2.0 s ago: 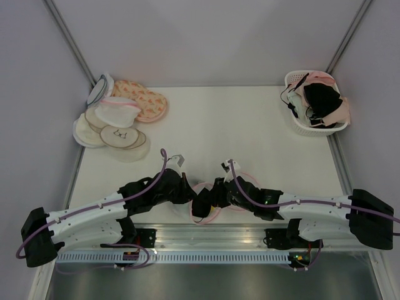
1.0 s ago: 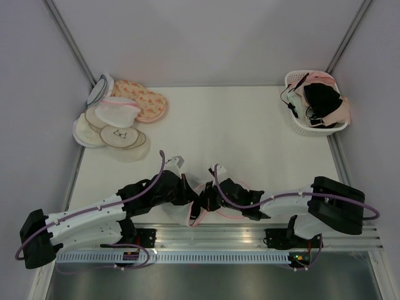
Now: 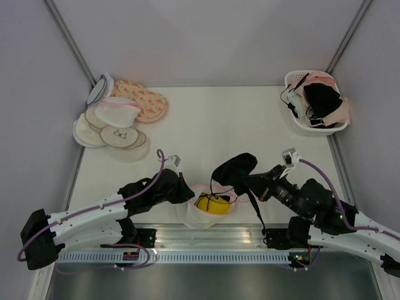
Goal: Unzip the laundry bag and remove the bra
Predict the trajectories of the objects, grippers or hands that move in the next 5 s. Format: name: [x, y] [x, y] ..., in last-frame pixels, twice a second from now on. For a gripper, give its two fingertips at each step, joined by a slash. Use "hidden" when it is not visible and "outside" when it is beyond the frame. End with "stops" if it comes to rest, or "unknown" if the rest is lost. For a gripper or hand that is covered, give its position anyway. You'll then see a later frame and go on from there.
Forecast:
white mesh laundry bag with pink trim: [211, 204] [217, 199] [218, 197] [217, 197] [217, 197] [217, 197] [216, 197] [215, 196] [213, 196] [210, 195] [208, 194]
black bra: [236, 173] [275, 126] [308, 95] [346, 45] [320, 77] [310, 90] stops
yellow bra with black straps: [212, 203] [212, 204] [212, 204] [212, 204] [211, 204] [211, 204] [210, 204] [208, 204] [206, 204] [202, 205] [199, 204]
robot's right gripper: [241, 177]/[241, 177] [268, 129]/[268, 129] [320, 73]/[320, 73] [369, 5]/[369, 5] [326, 63]/[326, 63] [309, 97]/[309, 97] [314, 59]/[333, 72] [228, 154]/[247, 153] [206, 209]/[223, 202] [202, 209]/[216, 204] [202, 205]/[202, 205]

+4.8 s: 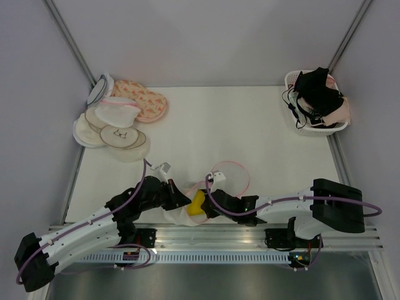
white mesh laundry bag with pink trim: [208, 194] [208, 194] [204, 193] [205, 194] [213, 198] [216, 201] [217, 202] [216, 202] [215, 202] stops
black bra: [312, 89] [312, 89] [312, 89] [312, 89] [312, 89] [312, 89] [312, 89] [312, 89] [313, 94] [315, 95] [317, 96]
yellow bra with black straps: [199, 204] [199, 204] [197, 203] [198, 202] [216, 185] [250, 145] [297, 107] [343, 75] [315, 81] [309, 77] [310, 75]
robot's right gripper: [202, 206]/[202, 206] [203, 205]/[213, 201] [196, 202]/[196, 202] [203, 199]/[203, 199] [221, 189]/[221, 189] [244, 153]/[244, 153] [302, 82]/[302, 82] [350, 56]/[350, 56] [316, 80]/[316, 80] [314, 69]/[331, 82] [282, 82]/[304, 92]

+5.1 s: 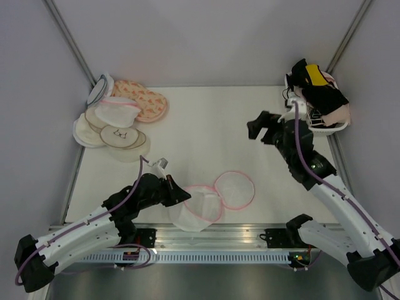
white mesh laundry bag with pink trim: [212, 201] [202, 192] [201, 193] [201, 193] [199, 194] [201, 193] [212, 189] [211, 183] [205, 183] [193, 193] [194, 195]
robot's left gripper: [190, 195]/[190, 195] [187, 184]/[187, 184] [185, 192]/[185, 192] [185, 193]/[185, 193] [186, 193]/[186, 193] [186, 196]/[186, 196] [202, 181]/[202, 181] [199, 167]/[214, 163] [157, 177]/[169, 168] [149, 190]/[161, 180] [152, 190]/[164, 181]
robot's right gripper: [249, 123]/[270, 125] [222, 189]/[243, 185] [237, 191]/[255, 195] [234, 188]/[246, 193] [229, 181]/[233, 185] [231, 180]/[231, 180] [249, 170]/[249, 170] [246, 170]/[246, 170] [207, 180]/[207, 180] [184, 215]/[189, 202] [193, 196]/[213, 178]

